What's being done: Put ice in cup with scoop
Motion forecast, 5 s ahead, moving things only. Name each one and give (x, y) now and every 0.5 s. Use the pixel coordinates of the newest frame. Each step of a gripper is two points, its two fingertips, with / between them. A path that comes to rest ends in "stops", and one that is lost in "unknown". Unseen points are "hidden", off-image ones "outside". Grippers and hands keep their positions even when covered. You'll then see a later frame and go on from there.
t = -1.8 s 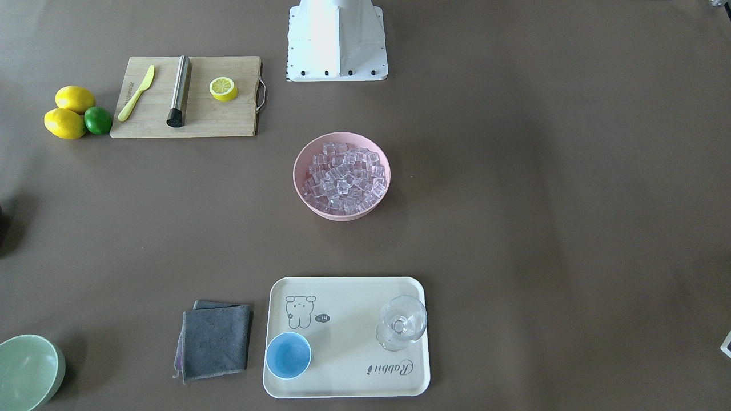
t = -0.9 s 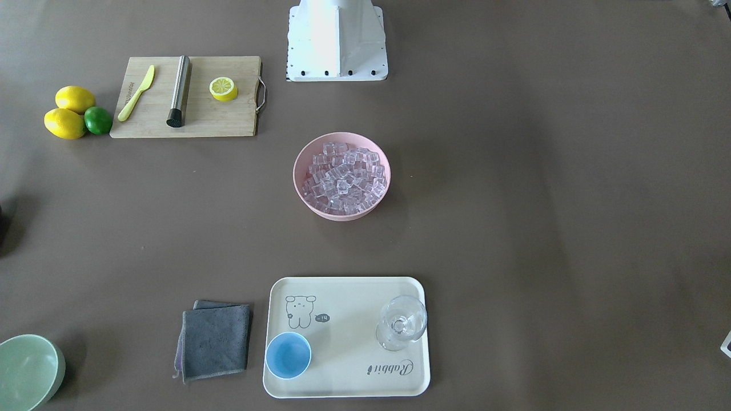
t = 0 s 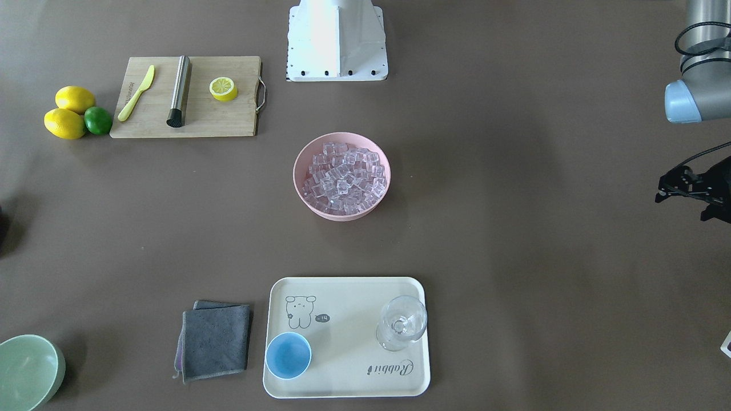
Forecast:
metal scoop: hidden hidden hidden hidden (1, 209) (29, 202) (58, 196) (100, 188) (178, 177) (244, 165) (282, 154)
robot's left gripper: (701, 217)/(659, 200) (623, 228)/(587, 199) (524, 225)/(503, 190) (455, 225)/(442, 190) (414, 223)/(406, 188) (403, 220)/(395, 186) (401, 216)/(395, 181) (395, 211)/(390, 175) (387, 201)/(384, 166) stops
robot's right gripper: outside outside (9, 172)/outside (4, 171)/outside (3, 167)/outside (13, 157)/(2, 160) (34, 154)/(22, 160) (71, 153)/(62, 161) (149, 139)/(142, 148) (212, 128)/(208, 136) (233, 122)/(230, 131)

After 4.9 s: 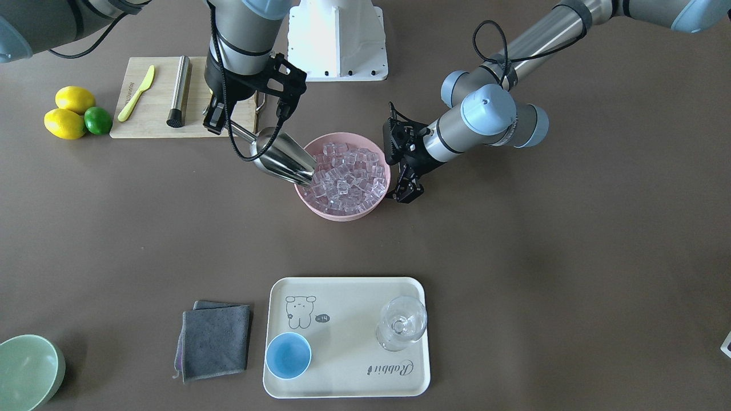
metal scoop: (278, 154) (292, 155) (307, 156) (315, 160) (318, 167) (321, 173) (323, 175) (325, 174) (288, 196) (251, 222) (216, 281)
portion of clear ice cubes: (340, 176) (340, 177) (340, 178) (343, 179) (349, 181) (354, 182) (358, 182) (361, 180) (309, 203) (258, 229) (223, 288)
robot's left gripper: (386, 199)/(383, 163) (385, 199)/(382, 163) (385, 199)/(382, 163) (385, 199)/(381, 163) (385, 199)/(381, 163) (385, 199)/(381, 163) (385, 199)/(381, 163) (385, 199)/(381, 163) (385, 200)/(382, 164) (388, 201)/(384, 166) (420, 215)/(412, 179)
robot's right gripper: (226, 122)/(222, 130) (250, 122)/(248, 130) (258, 130)/(256, 138) (261, 143)/(260, 151) (262, 155)/(261, 163) (264, 164)/(262, 171) (271, 162)/(268, 169) (267, 163)/(264, 171) (247, 168)/(243, 176) (200, 193)/(193, 202) (168, 240)/(159, 249)

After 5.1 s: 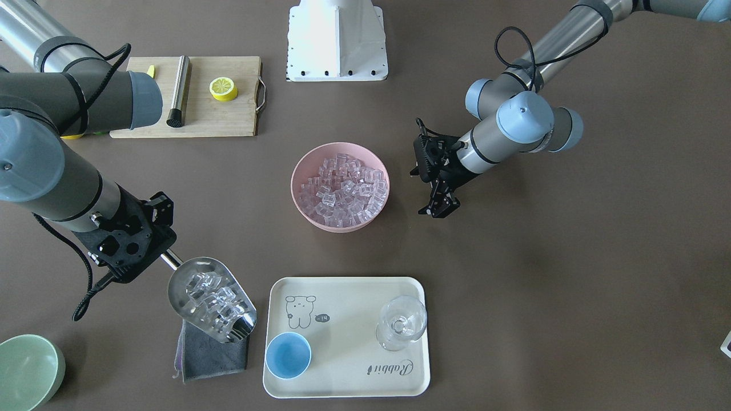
metal scoop: (208, 296) (227, 325) (235, 324) (237, 323) (237, 323) (236, 322) (218, 313) (136, 279) (55, 245) (3, 224) hidden
portion of clear ice cubes: (215, 303) (231, 328) (240, 328) (257, 337) (276, 348) (293, 358) stops
robot's left gripper: (430, 217)/(421, 181) (510, 251)/(487, 215) (638, 273)/(594, 243) outside/(713, 224) outside outside outside outside stops
robot's right gripper: (169, 248)/(160, 256) (175, 268)/(166, 277) (176, 266)/(167, 275) (173, 261)/(164, 271) (171, 262)/(162, 272) (170, 265)/(161, 276) (153, 257)/(144, 267) (68, 209)/(56, 216) (17, 163)/(4, 165) (1, 165)/outside (5, 174)/outside

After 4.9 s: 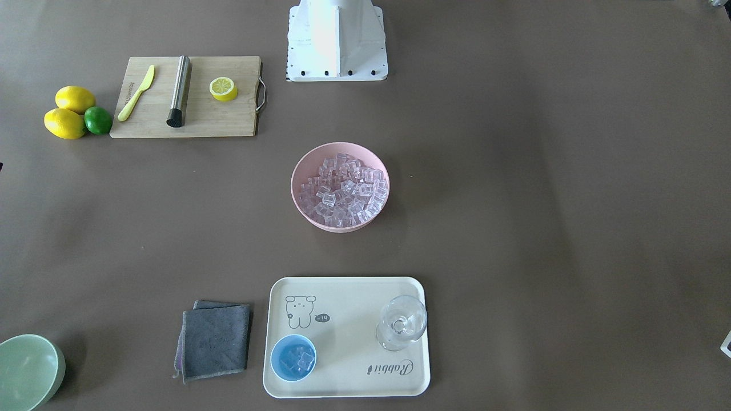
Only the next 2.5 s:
robot's right gripper: (4, 173)/outside (8, 174)/outside (18, 166)/outside outside outside outside

